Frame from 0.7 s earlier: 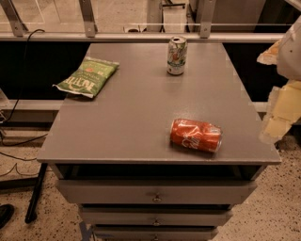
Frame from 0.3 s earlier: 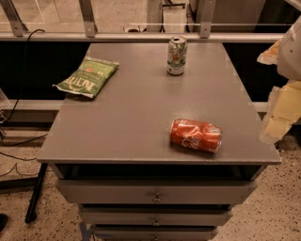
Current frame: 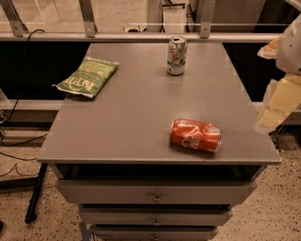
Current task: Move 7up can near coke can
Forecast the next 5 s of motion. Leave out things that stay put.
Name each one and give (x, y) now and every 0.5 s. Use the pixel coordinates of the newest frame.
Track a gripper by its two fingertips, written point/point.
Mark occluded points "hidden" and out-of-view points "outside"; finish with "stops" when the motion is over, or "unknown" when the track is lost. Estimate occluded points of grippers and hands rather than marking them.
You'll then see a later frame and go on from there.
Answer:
7up can: (177, 56) (177, 56) (177, 56) (177, 56) (177, 56) (177, 56) (177, 56) (177, 55) (180, 51) (186, 48) (190, 59)
robot gripper: (260, 130)/(258, 120) (236, 103)/(235, 96) (213, 81)/(213, 75) (193, 68)/(196, 61) (179, 66)/(185, 54) (171, 67)/(177, 50) (168, 64)/(174, 49) (167, 60)/(172, 50) (172, 55)/(175, 46) (178, 53)/(181, 44) (183, 66)/(185, 53)

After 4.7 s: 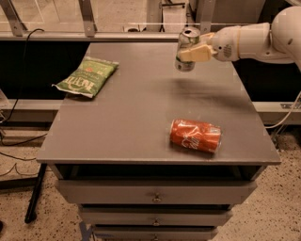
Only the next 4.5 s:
7up can: (188, 49) (191, 63) (194, 77) (195, 89) (191, 96) stops
robot gripper: (180, 56)/(182, 45) (185, 71)/(187, 57) (190, 86)/(191, 68) (192, 100)/(192, 78) (190, 111)/(188, 86) (188, 113)/(188, 88) (200, 119)/(192, 82) (217, 118)/(205, 71) (235, 103)/(231, 56) (247, 93)/(248, 46)

